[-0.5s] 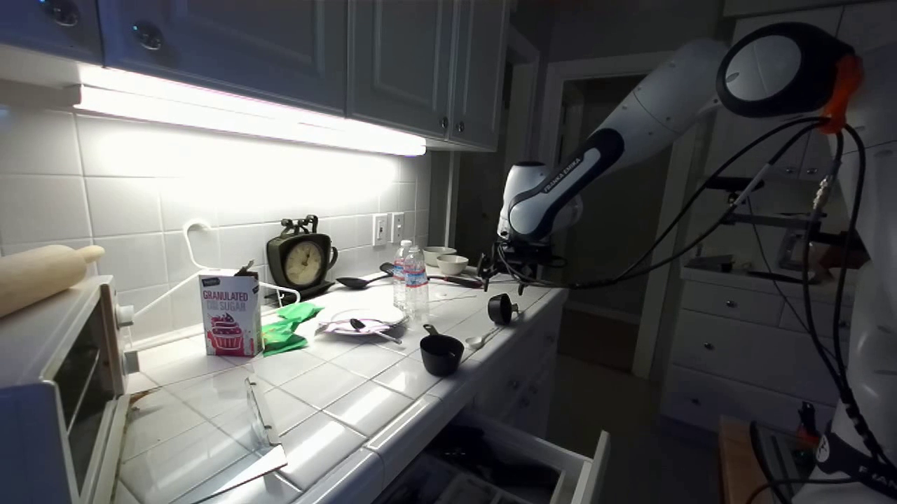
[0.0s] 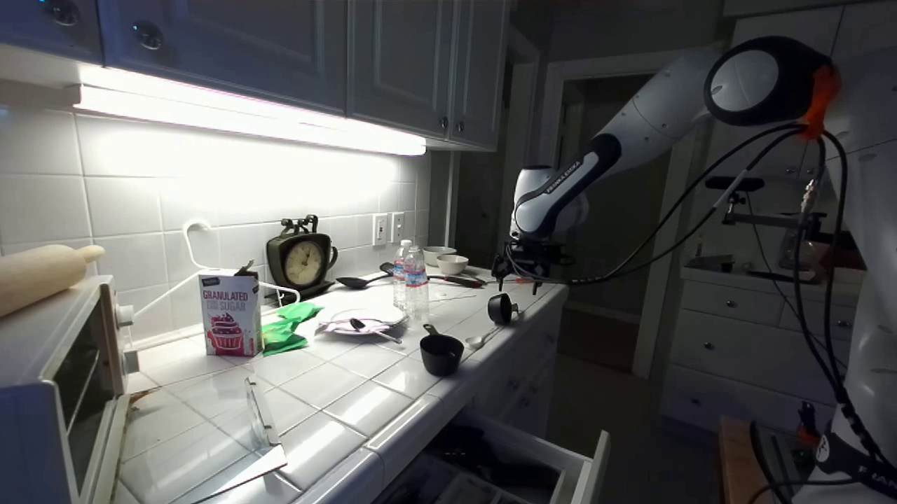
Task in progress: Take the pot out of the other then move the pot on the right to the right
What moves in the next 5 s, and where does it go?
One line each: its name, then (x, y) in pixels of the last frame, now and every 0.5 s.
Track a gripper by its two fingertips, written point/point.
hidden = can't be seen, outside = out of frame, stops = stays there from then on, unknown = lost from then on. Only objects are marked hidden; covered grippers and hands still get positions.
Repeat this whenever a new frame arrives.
small black measuring cup: (502, 309) (502, 309) (502, 309) (503, 309) (505, 308) (509, 304) (500, 296) (490, 295) (481, 297) (472, 299) (470, 301)
gripper: (533, 292)/(502, 289) (534, 304)/(503, 301) (525, 311)/(504, 309) (514, 312)/(511, 312) (515, 312)/(513, 312) (521, 311)/(519, 311) (514, 303)/(512, 303) (496, 299)/(494, 299) (484, 302)/(482, 301) stops

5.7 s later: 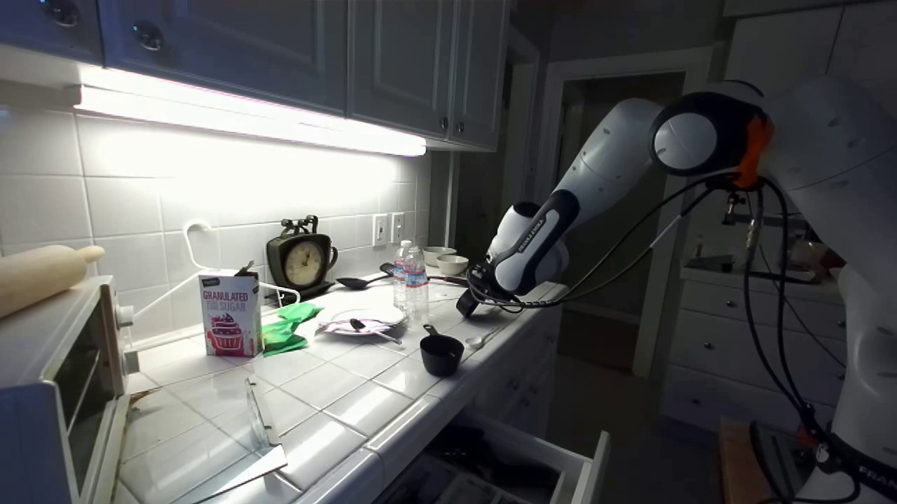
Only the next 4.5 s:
gripper: (481, 300)/(480, 299) (481, 299)/(480, 298) (476, 299)/(475, 297) (476, 298)/(474, 297) (480, 303)/(475, 300) (485, 307)/(471, 298) (500, 306)/(474, 293) (516, 287)/(485, 280) (519, 273)/(486, 271) (524, 271)/(496, 273)

